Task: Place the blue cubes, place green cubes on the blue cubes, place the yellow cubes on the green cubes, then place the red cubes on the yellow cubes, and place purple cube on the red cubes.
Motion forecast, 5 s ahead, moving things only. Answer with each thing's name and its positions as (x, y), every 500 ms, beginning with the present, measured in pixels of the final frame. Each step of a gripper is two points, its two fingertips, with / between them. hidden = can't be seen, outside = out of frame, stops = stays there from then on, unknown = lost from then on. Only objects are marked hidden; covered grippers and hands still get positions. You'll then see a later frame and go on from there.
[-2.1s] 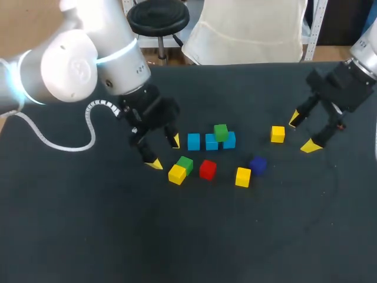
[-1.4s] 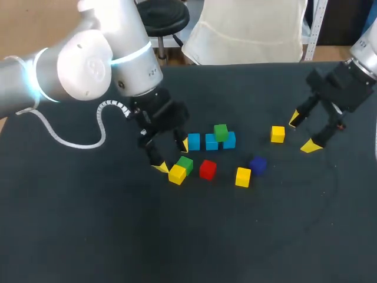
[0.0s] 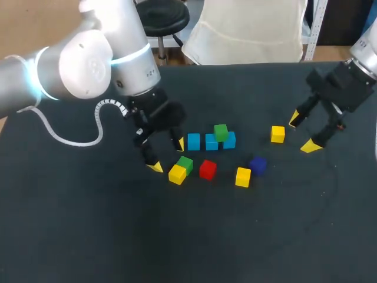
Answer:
green cube: (184, 166) (184, 166) (185, 166) (185, 166) (185, 165) (186, 164) (188, 156) (192, 145) (196, 134) stops
yellow cube: (177, 175) (178, 175) (185, 177) stops
robot's left gripper: (181, 150)/(161, 170) (189, 150)/(170, 168) (195, 154)/(176, 172) (192, 157)/(180, 169) (188, 157)/(176, 170) (185, 160)/(178, 167) (184, 150)/(179, 157) (179, 128)/(179, 136) (188, 128)/(191, 135) (192, 133)/(194, 141) (192, 131)/(192, 139)

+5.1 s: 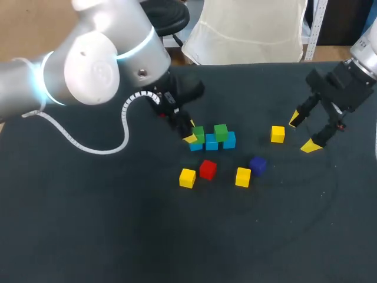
robot's left gripper: (193, 132)/(193, 139) (196, 131)/(197, 139) (197, 131)/(198, 139) (197, 131)/(197, 138) (198, 130)/(198, 138) (198, 130)/(198, 137) (198, 130)/(198, 137) (198, 130)/(198, 138) (200, 123)/(200, 142) (184, 110)/(183, 132) (158, 114)/(155, 137)

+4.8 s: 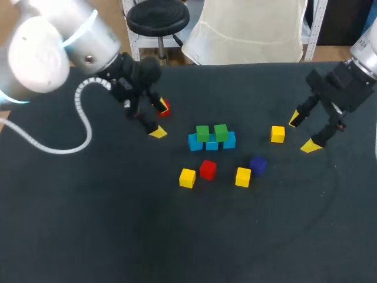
yellow cube: (243, 177) (243, 177) (243, 177) (243, 177) (243, 177) (243, 177) (243, 178) (242, 178) (242, 178) (241, 175) (236, 157)
robot's left gripper: (165, 111)/(164, 134) (152, 114)/(149, 138) stops
robot's right gripper: (303, 150)/(293, 126) (303, 150)/(293, 126) (303, 150)/(293, 126) (280, 162)/(272, 136) (244, 177)/(244, 148) (234, 186)/(236, 156) (238, 190)/(241, 161) (246, 193)/(248, 167) (247, 192)/(250, 166) (248, 183)/(249, 173) (249, 172)/(248, 162)

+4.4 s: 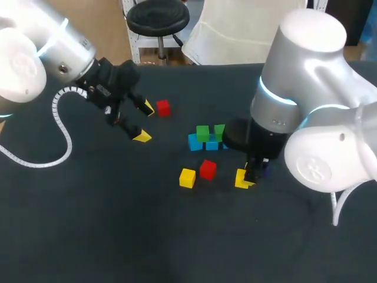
yellow cube: (242, 179) (237, 160) (231, 142) (222, 131) (215, 128) stops
robot's right gripper: (248, 183)/(249, 173) (249, 178)/(249, 168) (242, 144)/(240, 134) (227, 133)/(225, 123) (220, 131)/(219, 121) stops

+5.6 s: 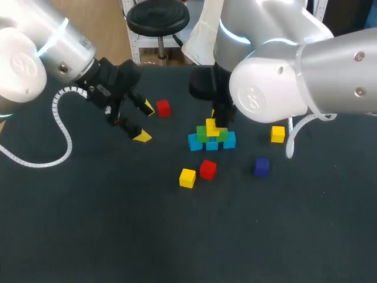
yellow cube: (277, 134) (277, 134) (277, 134) (277, 134) (277, 134) (277, 132) (276, 127) (276, 121) (254, 110) (232, 117) (227, 123)
robot's right gripper: (218, 129)/(216, 119) (227, 129)/(224, 103) (266, 135)/(267, 108) (287, 143)/(288, 117) (288, 147)/(287, 121) (283, 146)/(282, 122) (283, 138)/(283, 130) (281, 124)/(281, 115) (259, 113)/(257, 104) (237, 120)/(236, 112) (233, 126)/(232, 117)

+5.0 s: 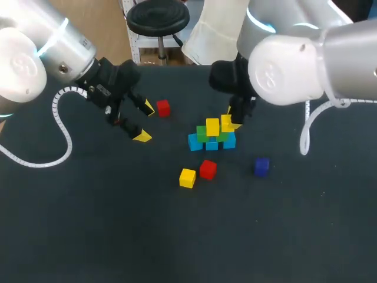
robot's left gripper: (151, 114)/(148, 138) (151, 114)/(148, 138) (151, 114)/(148, 138) (151, 114)/(148, 138) (151, 114)/(148, 138) (151, 114)/(148, 138) (151, 114)/(148, 138) (151, 114)/(148, 138) (151, 114)/(148, 138) (151, 114)/(148, 138) (158, 120)/(151, 146)
robot's right gripper: (233, 126)/(232, 117) (233, 130)/(232, 120) (232, 129)/(231, 120) (231, 128)/(230, 119) (231, 128)/(229, 119) (230, 128)/(229, 120) (231, 129)/(229, 118) (236, 132)/(233, 109) (277, 132)/(273, 106) (300, 144)/(295, 117) (302, 145)/(296, 118)

